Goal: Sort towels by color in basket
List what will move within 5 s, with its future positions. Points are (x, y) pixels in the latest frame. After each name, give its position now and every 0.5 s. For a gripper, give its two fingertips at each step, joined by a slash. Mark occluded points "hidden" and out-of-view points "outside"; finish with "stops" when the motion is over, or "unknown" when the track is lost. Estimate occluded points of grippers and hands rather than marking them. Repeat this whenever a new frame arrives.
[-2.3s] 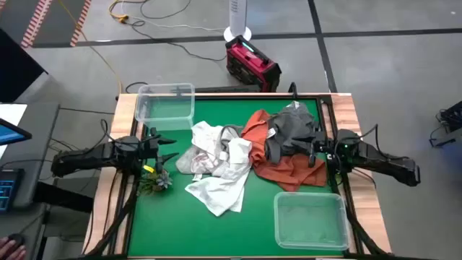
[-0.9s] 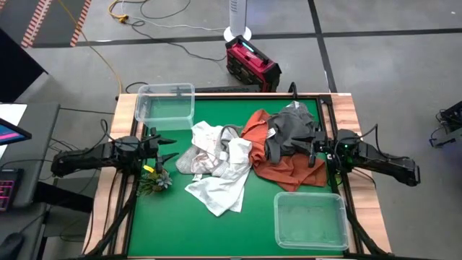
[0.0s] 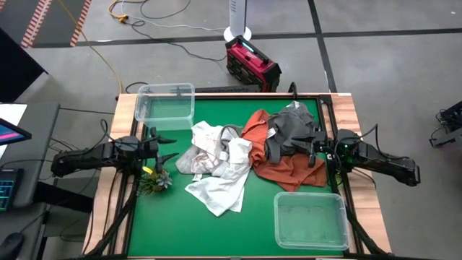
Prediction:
white checked towel: (207, 146) (207, 146) (207, 146) (207, 146) (207, 146) (207, 146) (207, 146) (207, 146) (208, 146) (207, 140) (183, 112)
robot's left gripper: (177, 143)/(179, 154) (177, 137)/(179, 148) (176, 136)/(177, 143) (176, 136)/(177, 143) (177, 137)/(177, 142) (172, 129)/(173, 138) (195, 133)/(197, 145) (208, 141)/(208, 152) (209, 142)/(208, 146) (205, 121)/(205, 121) (158, 68)/(158, 68)
robot's right gripper: (290, 144)/(291, 139) (290, 143)/(291, 139) (291, 141)/(291, 138) (291, 139)/(292, 136) (291, 139)/(292, 136) (288, 142)/(289, 138) (283, 143)/(284, 137) (280, 149)/(281, 139) (278, 150)/(279, 140) stops

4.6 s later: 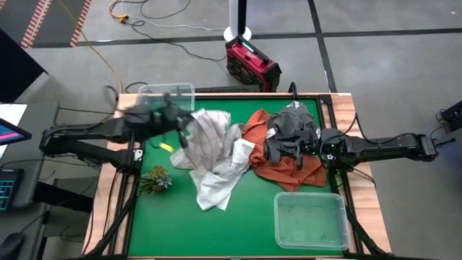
white checked towel: (206, 138) (178, 106) (167, 88) (168, 80) (169, 73) (167, 76) (163, 88) (159, 100) (165, 93) (172, 80) (172, 91)
robot's left gripper: (199, 111)/(199, 111) (149, 59)/(149, 59) (109, 34)/(109, 34) outside (144, 16)/(144, 17) (137, 49)/(137, 50) (133, 68)/(133, 68) (144, 58)/(144, 58) (159, 36)/(159, 36) (157, 23)/(158, 23) (161, 49)/(161, 49)

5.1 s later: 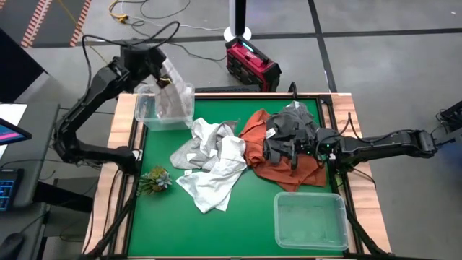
white checked towel: (173, 93) (175, 106) (175, 110) stops
robot's left gripper: (159, 58)/(159, 58) (166, 87)/(166, 87) (170, 100)/(170, 101) (172, 108)/(175, 110) (172, 82)/(178, 90) (179, 104)/(185, 108) (178, 108)/(182, 112) (183, 91)/(186, 99) (211, 121)/(210, 129) (205, 126)/(203, 133) (205, 130)/(205, 131)
robot's right gripper: (271, 148)/(272, 139) (274, 140)/(274, 131) (274, 124)/(276, 116) (274, 125)/(276, 116) (273, 126)/(275, 117) stops

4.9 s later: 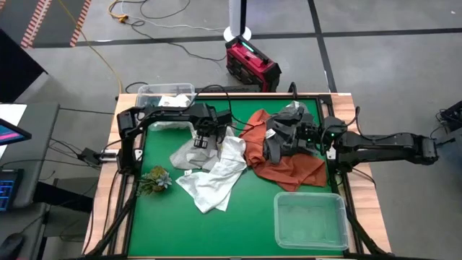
plain white towel: (209, 135) (219, 129) (187, 91) (176, 98) (177, 101) (178, 105) (179, 105) (179, 105) (178, 104) (174, 106) (170, 110)
robot's left gripper: (205, 130)/(205, 131) (213, 108)/(213, 108) (169, 68)/(169, 68) (153, 72)/(153, 72) (157, 77)/(157, 77) (166, 102)/(166, 102) (175, 109)/(175, 109) (172, 115)/(174, 116) (172, 99)/(178, 104) (177, 93)/(182, 97) (168, 117)/(174, 120)

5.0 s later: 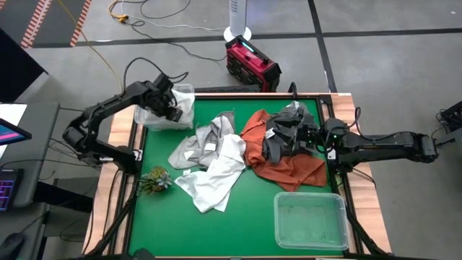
robot's left gripper: (168, 117)/(174, 120) (170, 107)/(176, 110) (178, 102)/(183, 106) (180, 111)/(185, 115) (191, 100)/(194, 106) (215, 147)/(215, 155) (216, 167)/(215, 175) (217, 184)/(216, 185) (220, 178)/(220, 179) (220, 170)/(219, 181) (219, 170)/(217, 181)

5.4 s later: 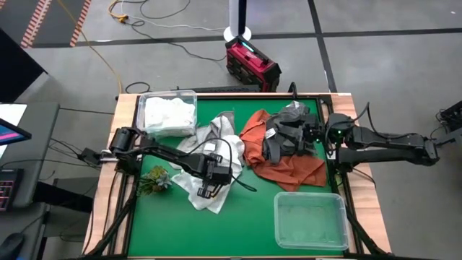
white towel with tag: (212, 177) (213, 154) (191, 114) (169, 94) (162, 97) (162, 106) (165, 110) (167, 114) stops
robot's left gripper: (215, 178)/(215, 179) (220, 149)/(220, 149) (175, 84)/(175, 84) (145, 66)/(145, 66) (129, 60)/(129, 60) (149, 81)/(149, 81) (173, 98)/(173, 98) (179, 123)/(179, 123) (180, 117)/(180, 117) (167, 99)/(167, 99) (179, 108)/(179, 108)

